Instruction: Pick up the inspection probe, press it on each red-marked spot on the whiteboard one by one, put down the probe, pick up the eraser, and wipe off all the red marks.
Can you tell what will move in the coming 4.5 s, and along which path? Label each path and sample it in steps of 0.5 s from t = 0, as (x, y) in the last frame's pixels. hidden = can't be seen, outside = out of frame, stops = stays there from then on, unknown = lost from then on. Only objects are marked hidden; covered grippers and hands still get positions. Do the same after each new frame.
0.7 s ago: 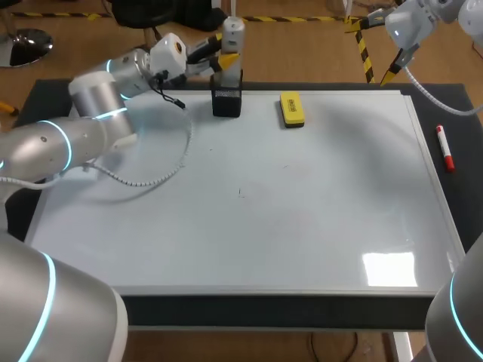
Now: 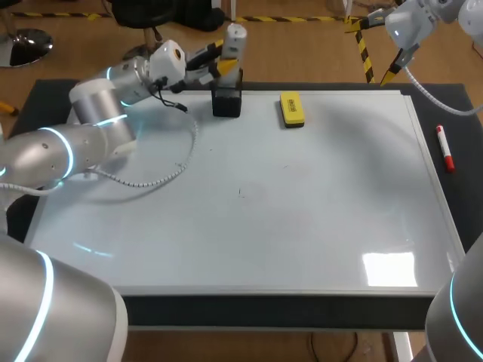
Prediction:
gray inspection probe: (230, 60) (230, 66) (230, 71) (230, 77) (225, 76) stops
robot's left gripper: (231, 51) (231, 59) (233, 62) (234, 61) (234, 56) (227, 47) (217, 38) (208, 38) (199, 43) (191, 50)

